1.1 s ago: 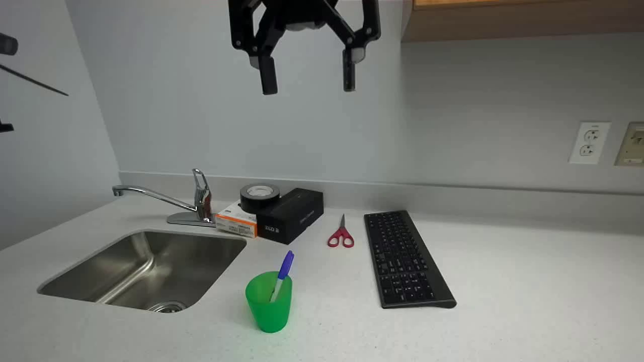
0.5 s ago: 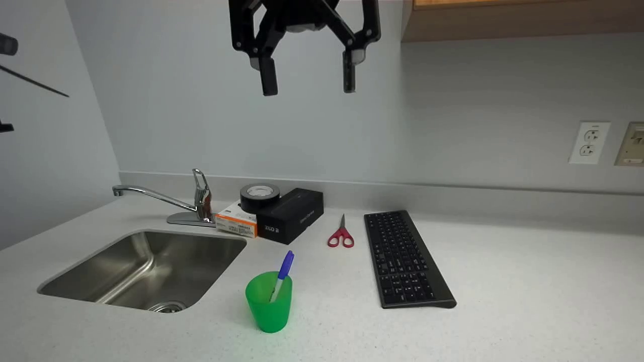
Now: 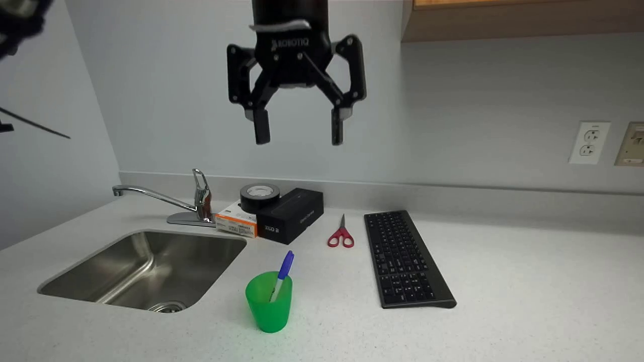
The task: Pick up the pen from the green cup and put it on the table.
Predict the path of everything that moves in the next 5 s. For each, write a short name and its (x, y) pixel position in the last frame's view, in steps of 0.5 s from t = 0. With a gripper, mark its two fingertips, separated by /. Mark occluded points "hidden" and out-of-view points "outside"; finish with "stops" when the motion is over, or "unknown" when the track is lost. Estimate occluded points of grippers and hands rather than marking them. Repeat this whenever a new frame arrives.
pen with blue cap: (278, 285) (278, 285) (278, 285) (278, 285) (277, 285) (277, 285) (276, 286) (263, 262) (212, 241) (213, 282) (233, 302)
black two-finger gripper: (263, 143)/(337, 144) (253, 204)/(321, 206) (254, 225)/(319, 228) (264, 248)/(320, 256) (266, 258)/(310, 266) (270, 261)/(298, 266) (275, 263)/(286, 266) (263, 238)/(272, 240) (212, 220)/(224, 221) (215, 256)/(225, 257) (235, 273)/(251, 276)

